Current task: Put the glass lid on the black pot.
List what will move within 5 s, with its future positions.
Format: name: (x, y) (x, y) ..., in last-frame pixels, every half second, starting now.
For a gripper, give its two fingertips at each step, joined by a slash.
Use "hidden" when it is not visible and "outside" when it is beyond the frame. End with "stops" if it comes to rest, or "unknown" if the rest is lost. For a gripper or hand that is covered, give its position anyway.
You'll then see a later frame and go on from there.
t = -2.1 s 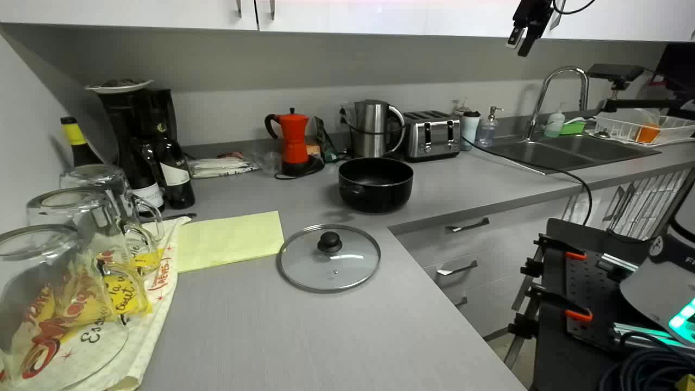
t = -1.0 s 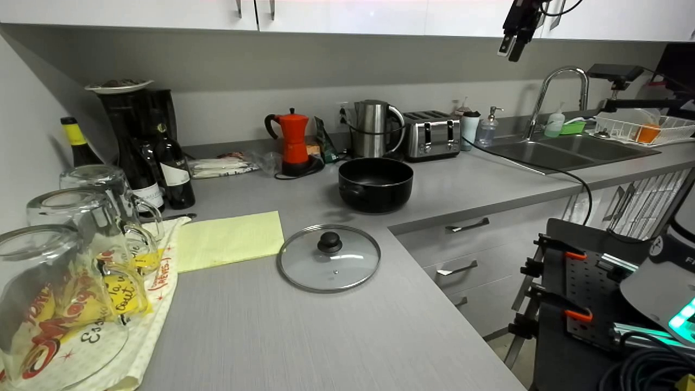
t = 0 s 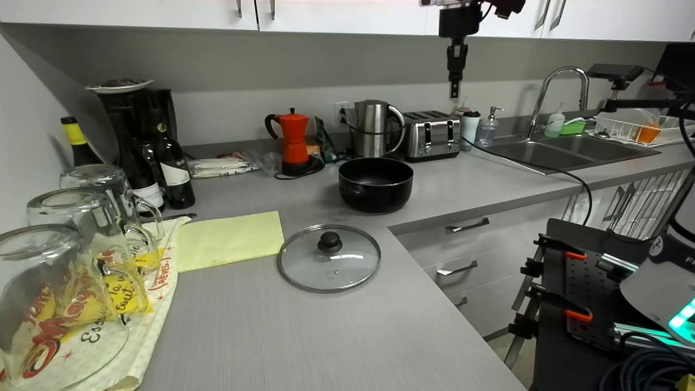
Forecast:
gripper: (454, 87)/(453, 99) (418, 105)/(425, 122) (388, 127)/(400, 144) (368, 152)/(382, 169) (350, 170)/(364, 187) (339, 188)/(352, 206) (325, 202)/(338, 222) (322, 215)/(335, 235) (324, 220)/(336, 240) (324, 225)/(335, 243) (329, 229)/(335, 240)

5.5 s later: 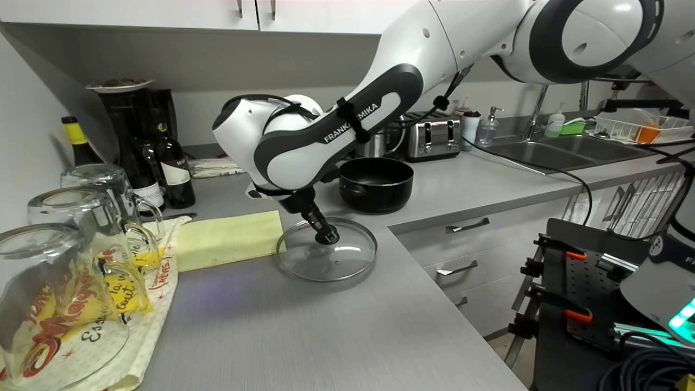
glass lid with black knob: (327, 249) (323, 232) (337, 207) (360, 175) (383, 142) (386, 140) (386, 138) (378, 143) (376, 149) (375, 155) (375, 160)
gripper: (326, 226)/(333, 237) (319, 209)/(329, 219) (332, 184)/(345, 193) (355, 146)/(369, 154) (379, 122)/(391, 129) (390, 116)/(401, 122) (386, 120)/(395, 126) (377, 126)/(386, 132) (374, 132)/(382, 138) (374, 138)/(381, 144) (374, 144)/(381, 149)

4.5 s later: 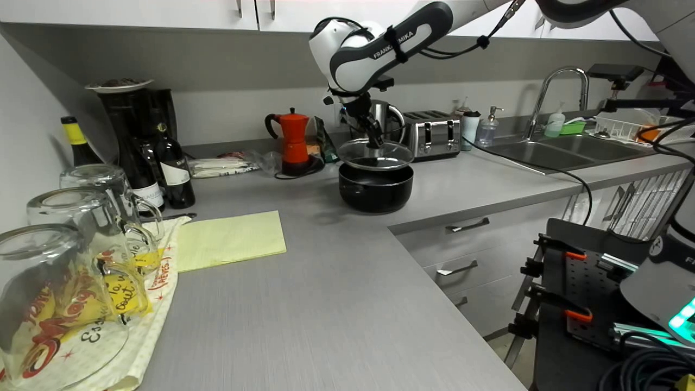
glass lid with black knob: (375, 154) (376, 160) (374, 163) (374, 166) stops
gripper: (374, 138)/(381, 143) (374, 144)/(381, 149) (372, 148)/(379, 153) (372, 151)/(379, 156) (373, 151)/(380, 157) (373, 152)/(380, 157) (375, 154)/(382, 159) (376, 154)/(383, 160) (373, 150)/(385, 160) (372, 146)/(385, 156) (374, 137)/(388, 147)

